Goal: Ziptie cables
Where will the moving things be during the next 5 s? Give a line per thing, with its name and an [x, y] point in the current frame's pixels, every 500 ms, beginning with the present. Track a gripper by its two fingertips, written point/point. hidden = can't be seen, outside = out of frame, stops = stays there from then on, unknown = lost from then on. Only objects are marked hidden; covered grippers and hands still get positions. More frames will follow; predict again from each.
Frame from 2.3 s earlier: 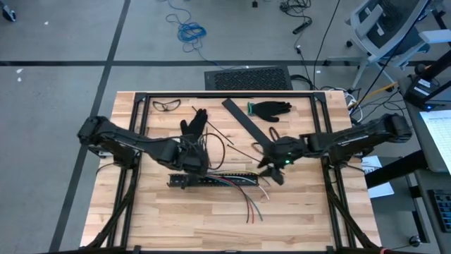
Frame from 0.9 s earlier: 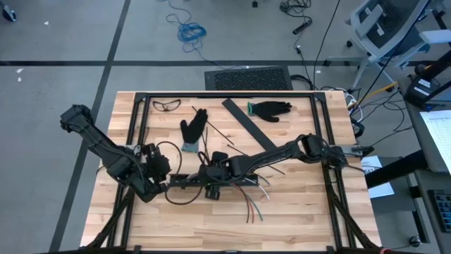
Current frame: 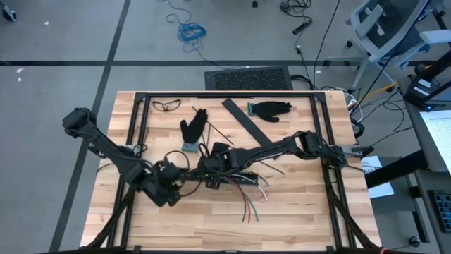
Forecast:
bundle of coloured wires: [226, 180] [226, 178] [226, 176] [227, 175] [228, 174] [228, 174] [228, 174] [228, 174] [230, 174] [233, 173] [236, 173]
black zip tie: [207, 147] [209, 145] [209, 144] [208, 144] [207, 144] [207, 144] [207, 144] [207, 144] [207, 144] [213, 143] [220, 143]
robot's left gripper: [178, 180]/[182, 187] [181, 172]/[186, 178] [183, 174]/[184, 175] [184, 174]/[185, 175] [185, 176]/[188, 179] [184, 180]/[185, 181] [187, 176]/[187, 177] [187, 177]/[188, 178] [192, 175]/[193, 176] [191, 176]/[192, 176] [189, 169]/[189, 169]
robot's right gripper: [208, 169]/[211, 159] [208, 168]/[211, 157] [208, 168]/[211, 157] [206, 171]/[209, 161] [206, 171]/[209, 160] [207, 171]/[209, 160] [206, 174]/[209, 163] [208, 165]/[211, 156] [213, 161]/[213, 160] [216, 166]/[216, 166] [223, 160]/[223, 157]

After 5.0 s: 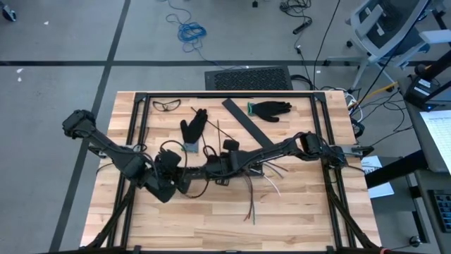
black slotted cable duct: [219, 171] [215, 171] [209, 169] [208, 169] stops
bundle of coloured wires: [236, 173] [231, 172] [225, 171] [224, 171] [222, 171] stops
black zip tie: [220, 143] [214, 143] [209, 142] [207, 143] [205, 143] stops
robot's left gripper: [189, 169]/[189, 169] [188, 169]/[191, 171] [174, 166]/[179, 168] [176, 165]/[182, 166] [177, 168]/[183, 171] [171, 184]/[176, 189] [173, 169]/[178, 173] [164, 155]/[170, 157] [168, 158]/[173, 160] [174, 163]/[177, 163] [180, 169]/[181, 168]
robot's right gripper: [223, 160]/[223, 157] [216, 161]/[217, 159] [211, 157]/[212, 155] [208, 160]/[208, 158] [205, 160]/[206, 158] [203, 158]/[204, 156] stops

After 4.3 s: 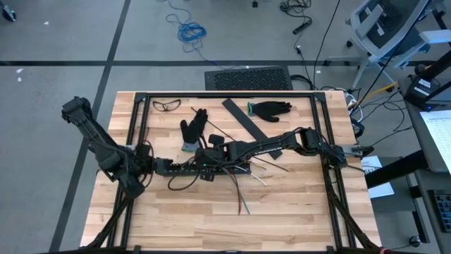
black zip tie: [203, 143] [203, 143] [203, 143] [203, 143] [203, 143] [203, 143] [202, 142] [199, 140] [195, 137] stops
robot's left gripper: [169, 161]/[173, 161] [176, 165]/[179, 164] [181, 167]/[183, 166] [183, 168]/[185, 167] [184, 165]/[186, 165] [185, 165]/[187, 164] [186, 163]/[188, 162] [188, 163]/[191, 163] [186, 157]/[188, 157] [188, 156]/[190, 155] [187, 152]/[189, 152]

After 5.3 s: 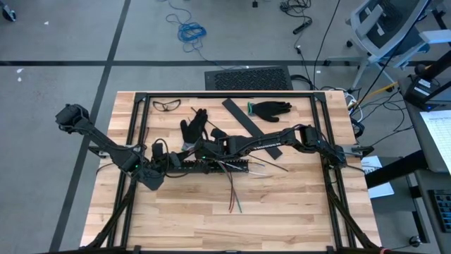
bundle of coloured wires: [218, 162] [218, 162] [218, 162] [218, 162] [217, 161] [215, 158] [213, 155] [212, 153] [210, 152] [206, 149] [201, 145]
black zip tie: [195, 135] [195, 135] [195, 135] [195, 135] [194, 135] [191, 134] [189, 133] [186, 131] [183, 125] [185, 117] [187, 109]
robot's left gripper: [187, 153]/[189, 152] [188, 153]/[189, 153] [189, 155]/[189, 155] [189, 155]/[190, 155] [189, 154]/[189, 153] [189, 149]/[189, 149] [187, 145]/[187, 145] [186, 143]/[186, 143] [184, 141]/[184, 141] [176, 134]/[176, 134] [175, 133]/[175, 133]
robot's right gripper: [202, 149]/[203, 147] [202, 149]/[203, 147] [202, 151]/[203, 149] [201, 155]/[203, 149] [200, 155]/[204, 146] [200, 147]/[205, 140] [201, 144]/[205, 139] [202, 142]/[205, 138] [202, 141]/[205, 137] [204, 141]/[207, 137] [200, 150]/[206, 142]

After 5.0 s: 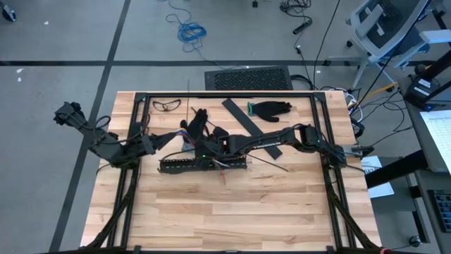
bundle of coloured wires: [201, 145] [198, 142] [196, 139] [195, 137] [195, 137] [195, 135] [196, 131] [196, 128] [196, 127] [198, 130] [201, 132]
black zip tie: [187, 109] [188, 106] [186, 99] [185, 97] [186, 97] [187, 95] [192, 90] [194, 86] [193, 85] [192, 90] [191, 97]
robot's left gripper: [175, 133]/[175, 133] [172, 129]/[172, 129] [170, 127]/[170, 127] [170, 127]/[170, 127] [170, 126]/[170, 127] [171, 128]/[170, 129] [169, 127]/[169, 127] [166, 125]/[165, 125] [166, 124]/[165, 124] [169, 129]/[168, 129] [169, 132]/[169, 132]
robot's right gripper: [200, 150]/[206, 142] [210, 157]/[215, 143] [226, 155]/[227, 141] [195, 154]/[204, 142] [191, 142]/[202, 133] [194, 130]/[206, 123] [201, 131]/[209, 125] [201, 124]/[210, 119] [202, 125]/[211, 120] [207, 127]/[213, 123] [212, 135]/[219, 131]

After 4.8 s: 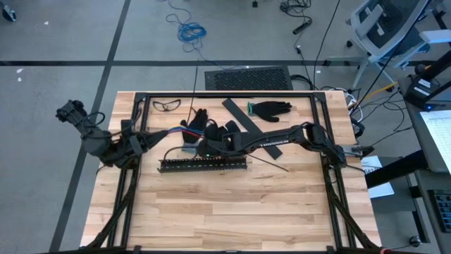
black zip tie: [193, 97] [189, 97] [187, 99] [187, 102] [189, 102] [193, 99] [197, 95] [201, 92] stops
robot's left gripper: [169, 132]/[169, 132] [168, 131]/[168, 131] [169, 133]/[169, 133] [173, 141]/[173, 141] [171, 132]/[171, 132] [172, 129]/[172, 129] [176, 133]/[176, 134] stops
robot's right gripper: [208, 133]/[214, 129] [221, 132]/[228, 129] [230, 128]/[237, 124] [232, 134]/[239, 131] [209, 143]/[216, 138] [199, 151]/[205, 146] [197, 144]/[204, 139] [202, 134]/[209, 130] [204, 144]/[210, 138] [196, 140]/[207, 131] [199, 134]/[214, 122]

